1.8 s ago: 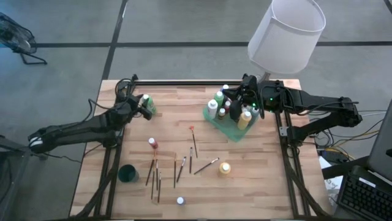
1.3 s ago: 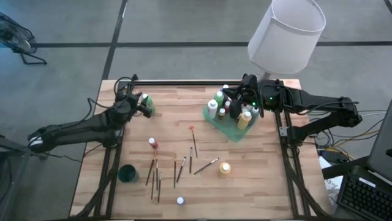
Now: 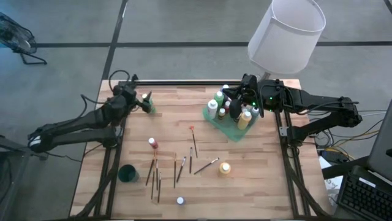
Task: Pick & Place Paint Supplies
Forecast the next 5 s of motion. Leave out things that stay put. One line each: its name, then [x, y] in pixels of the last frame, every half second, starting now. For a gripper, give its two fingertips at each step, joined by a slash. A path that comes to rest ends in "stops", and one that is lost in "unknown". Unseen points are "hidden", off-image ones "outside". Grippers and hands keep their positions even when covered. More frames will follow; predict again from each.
robot's left gripper: [138, 84]/[151, 92] [141, 93]/[154, 100] [141, 93]/[154, 99] [142, 92]/[153, 97] [144, 93]/[151, 96] [148, 93]/[152, 96] [156, 93]/[157, 94] [147, 89]/[152, 92] [147, 93]/[155, 98] stops

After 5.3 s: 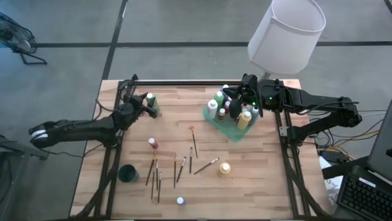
light green paint bottle: [153, 104] [153, 104] [153, 104] [153, 104] [156, 104] [168, 108] [180, 115] [194, 123] [203, 132] [211, 141] [211, 142]
robot's left gripper: [148, 93]/[155, 97] [150, 94]/[154, 96] [150, 94]/[154, 96] [151, 94]/[155, 96] [153, 95]/[156, 97] [168, 97]/[170, 101] [182, 105]/[182, 111] [201, 113]/[201, 119] [212, 132]/[211, 138] [217, 136]/[216, 142] [217, 136]/[216, 142]

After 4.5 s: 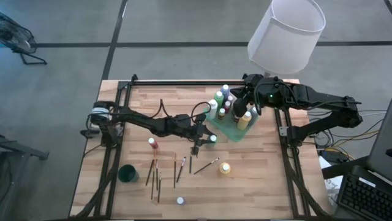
robot's left gripper: [217, 136]/[216, 142] [217, 136]/[216, 142] [217, 136]/[216, 143] [217, 135]/[215, 142] [213, 126]/[212, 134] [197, 113]/[196, 122] [184, 99]/[186, 110] [168, 82]/[177, 93] [176, 99]/[177, 112] [155, 97]/[157, 110] [142, 101]/[144, 114]
robot's right gripper: [231, 91]/[231, 91] [231, 91]/[231, 91] [231, 91]/[231, 91] [231, 91]/[231, 91] [231, 92]/[231, 92] [226, 107]/[226, 107] [223, 123]/[223, 123] [219, 132]/[219, 130] [217, 139]/[219, 131] [212, 144]/[215, 132] [209, 143]/[213, 131]

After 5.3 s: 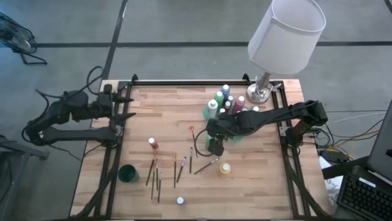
light green paint bottle: [211, 142] [211, 142] [211, 142] [211, 142] [211, 142] [211, 142] [211, 142] [212, 141] [212, 141] [223, 136] [234, 130]
robot's right gripper: [209, 141]/[213, 132] [210, 139]/[212, 133] [211, 139]/[212, 135] [211, 139]/[212, 135] [212, 140]/[213, 135] [209, 141]/[213, 133] [209, 141]/[212, 133] [209, 139]/[211, 135] [211, 138]/[213, 135] [226, 125]/[228, 122] [241, 118]/[244, 115]

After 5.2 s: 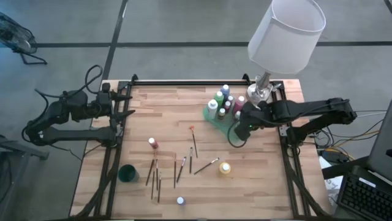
robot's right gripper: [241, 121]/[244, 118] [239, 127]/[242, 124] [240, 126]/[244, 123] [239, 126]/[245, 120] [239, 116]/[244, 111] [240, 113]/[242, 109] [244, 128]/[244, 128] [243, 145]/[243, 145] [236, 151]/[236, 150] [251, 138]/[251, 138] [264, 129]/[264, 129]

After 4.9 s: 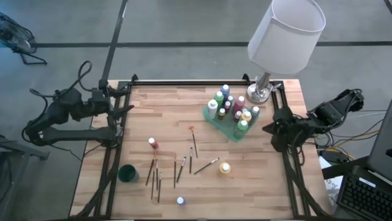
robot's left gripper: [139, 94]/[142, 106] [140, 94]/[143, 106] [140, 94]/[143, 106] [149, 113]/[149, 125] [152, 121]/[149, 133] [152, 129]/[148, 140] [155, 133]/[152, 143] [155, 135]/[154, 145] [154, 136]/[154, 146] stops

